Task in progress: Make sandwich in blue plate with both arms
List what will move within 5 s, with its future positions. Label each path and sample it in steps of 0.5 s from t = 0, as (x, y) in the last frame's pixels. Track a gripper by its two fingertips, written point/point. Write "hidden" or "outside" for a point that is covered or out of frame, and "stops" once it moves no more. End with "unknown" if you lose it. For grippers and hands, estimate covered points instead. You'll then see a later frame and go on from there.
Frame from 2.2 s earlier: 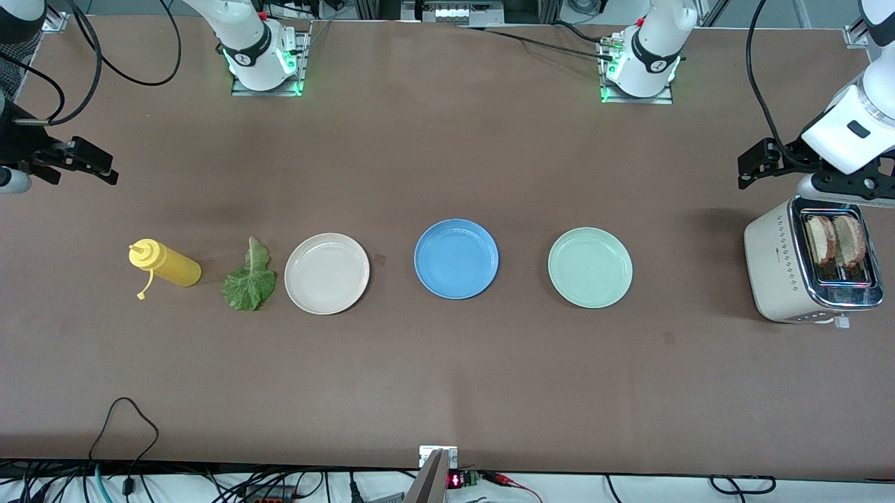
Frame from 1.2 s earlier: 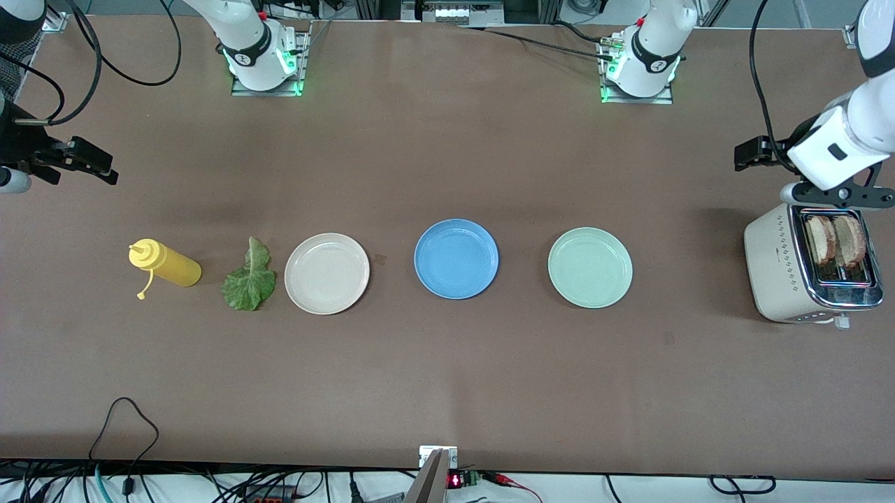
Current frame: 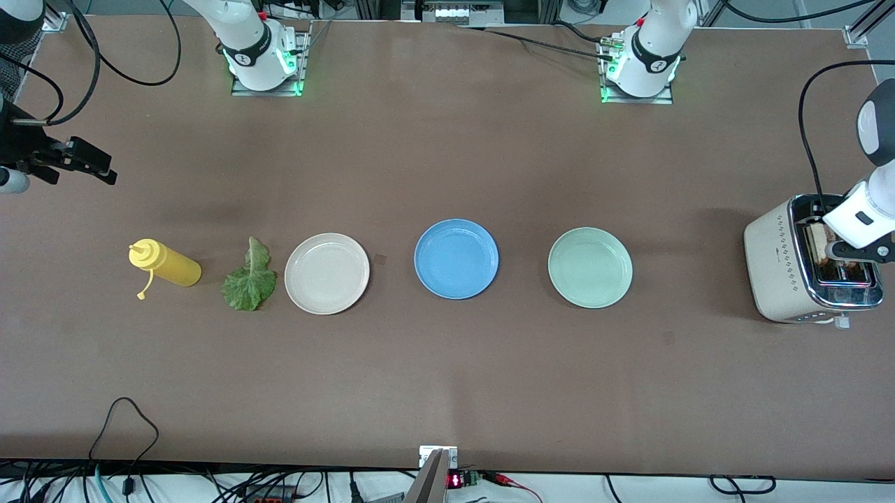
bread slice: (819, 240) (819, 240) (820, 240) (805, 235) (722, 218) (587, 216) (509, 229) (466, 250) (450, 256) (452, 252) (460, 257)
robot's left gripper: (806, 223)/(863, 226) (801, 231)/(844, 233) (818, 226)/(824, 227) (819, 213)/(825, 213) (756, 187)/(761, 189) (600, 186)/(604, 188) (500, 209)/(503, 211) (465, 238)/(467, 239) (459, 240)/(461, 241) (464, 229)/(476, 236) (522, 213)/(554, 238)

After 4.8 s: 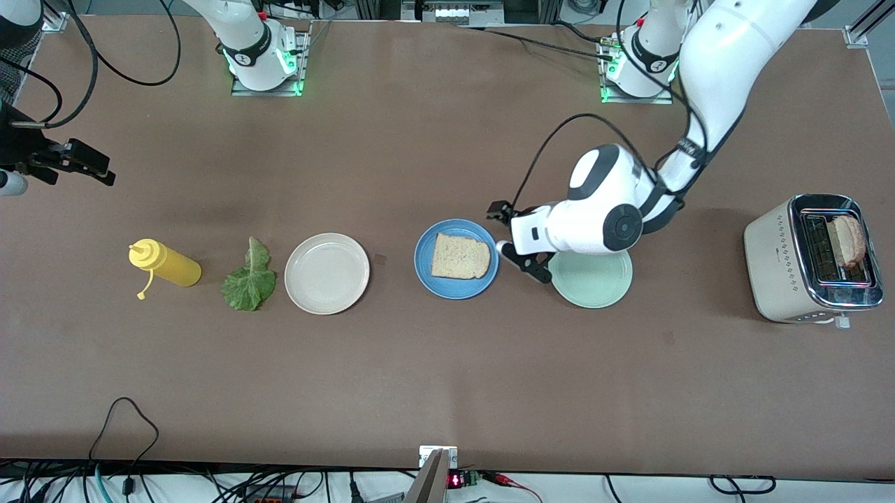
green lettuce leaf: (250, 278) (250, 278) (250, 278) (250, 278) (250, 278) (250, 278) (250, 278) (250, 279) (247, 287) (249, 301) (333, 288)
robot's left gripper: (492, 215)/(517, 233) (567, 223)/(604, 248) (624, 213)/(680, 226) (678, 217)/(735, 215) (726, 203)/(782, 205) (738, 187)/(794, 195) stops
robot's right gripper: (57, 180)/(110, 181) (61, 183)/(113, 184) (131, 216)/(180, 213) (188, 248)/(232, 245) (208, 256)/(248, 254) (221, 260)/(260, 258) (228, 262)/(266, 260) (239, 264)/(265, 262) (249, 267)/(254, 267) (243, 276)/(248, 275) (326, 262)/(328, 260)

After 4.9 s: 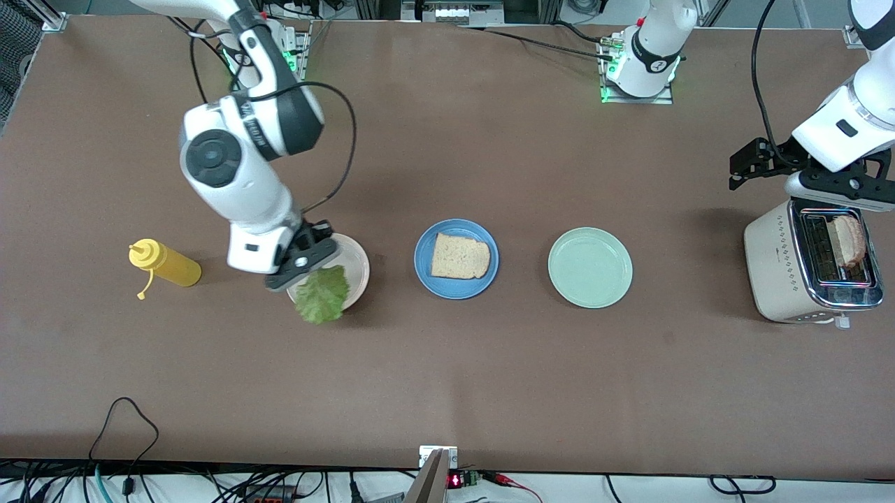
green lettuce leaf: (320, 291) (417, 274) (459, 260) stops
robot's right gripper: (313, 264)/(315, 263) (390, 256)/(391, 254) (428, 256)/(428, 254) (440, 261)/(439, 259) (438, 264)/(438, 262) (438, 264)/(437, 260) (449, 275)/(445, 246) (366, 320)/(380, 280) (190, 336)/(226, 297) (114, 327)/(160, 295) (63, 292)/(99, 259)

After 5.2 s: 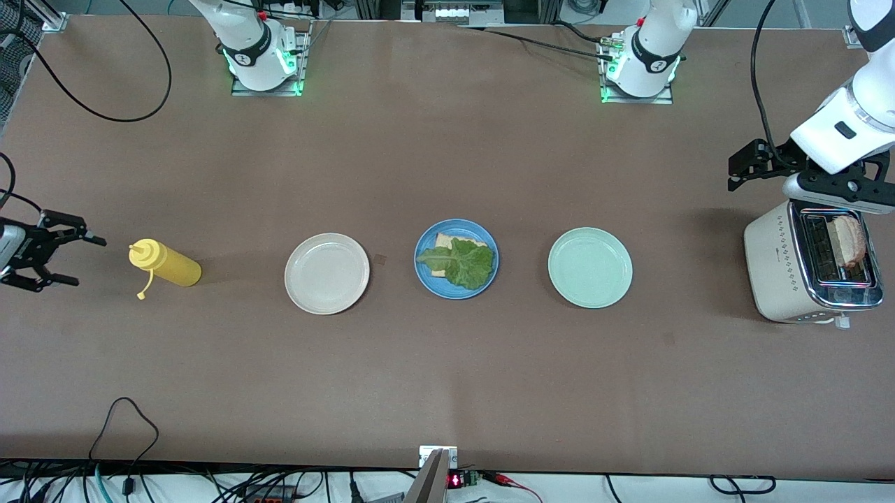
yellow mustard bottle: (165, 263) (165, 263) (165, 263) (165, 263) (165, 263) (165, 263) (164, 267) (161, 276) (204, 285) (270, 288) (329, 286)
robot's right gripper: (80, 280)/(105, 244) (120, 267)/(136, 228) (133, 271)/(151, 234) (149, 278)/(167, 243) (156, 280)/(174, 245) (165, 282)/(183, 248) (177, 279)/(188, 256) (173, 290)/(183, 271) (216, 307)/(222, 286) (271, 311)/(275, 291) (332, 301)/(337, 283)

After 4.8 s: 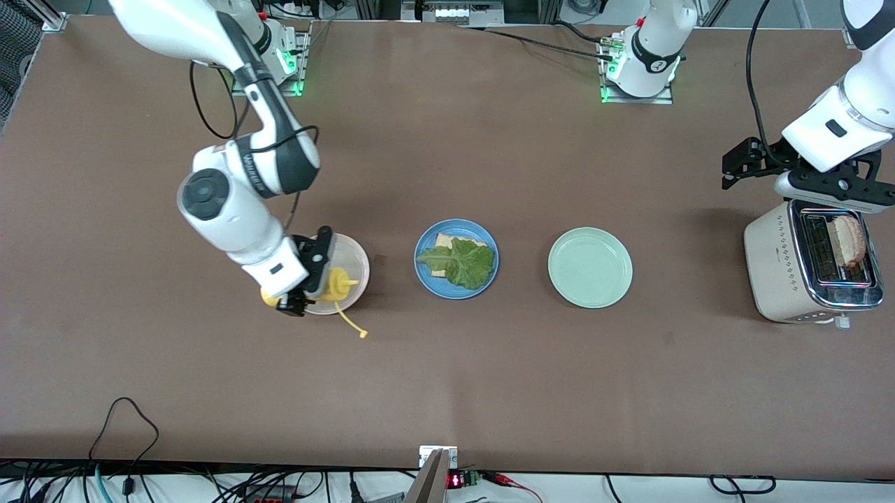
yellow mustard bottle: (309, 288) (354, 283) (383, 275) (383, 274) (385, 273) (386, 273) (357, 279) (270, 289) (213, 283) (181, 273) (179, 267)
robot's left gripper: (725, 185)/(782, 196) (724, 185)/(780, 196) (725, 182)/(781, 192) (726, 172)/(780, 176) (730, 172)/(784, 174) (734, 176)/(787, 177) (737, 182)/(789, 183) (799, 207)/(857, 200) (817, 235)/(870, 234) (838, 236)/(880, 238) (844, 235)/(854, 236)
robot's right gripper: (311, 305)/(316, 286) (356, 299)/(359, 281) (386, 290)/(386, 273) (382, 289)/(380, 273) (388, 286)/(386, 269) (386, 287)/(383, 270) (361, 295)/(365, 277) (269, 309)/(279, 288) (213, 306)/(221, 285) (197, 289)/(204, 269) (197, 279)/(203, 260)

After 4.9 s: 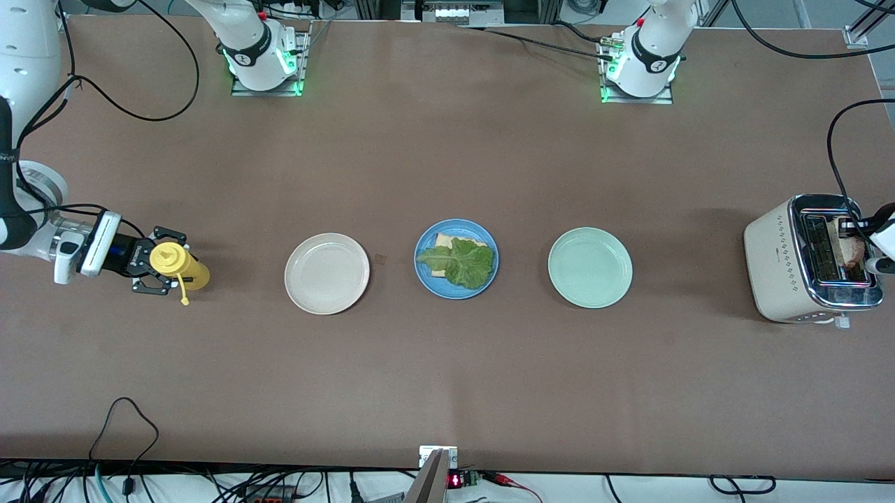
bread slice: (847, 240) (852, 246) (734, 230) (563, 214) (503, 225) (470, 243) (459, 251) (462, 254) stops
robot's left gripper: (842, 234)/(856, 235) (852, 232)/(857, 232) (760, 208)/(765, 209) (576, 196)/(579, 198) (481, 206)/(483, 208) (473, 237)/(474, 239) (478, 245)/(480, 248) (510, 247)/(524, 268) (582, 226)/(612, 255) (675, 207)/(724, 231) (739, 171)/(798, 187)
robot's right gripper: (196, 280)/(202, 261) (193, 277)/(199, 259) (188, 277)/(194, 260) (180, 290)/(189, 273) (180, 290)/(190, 274) (170, 291)/(188, 257) (155, 272)/(171, 238) (100, 251)/(116, 214) (78, 248)/(103, 212) (93, 234)/(133, 216) (92, 218)/(145, 214)

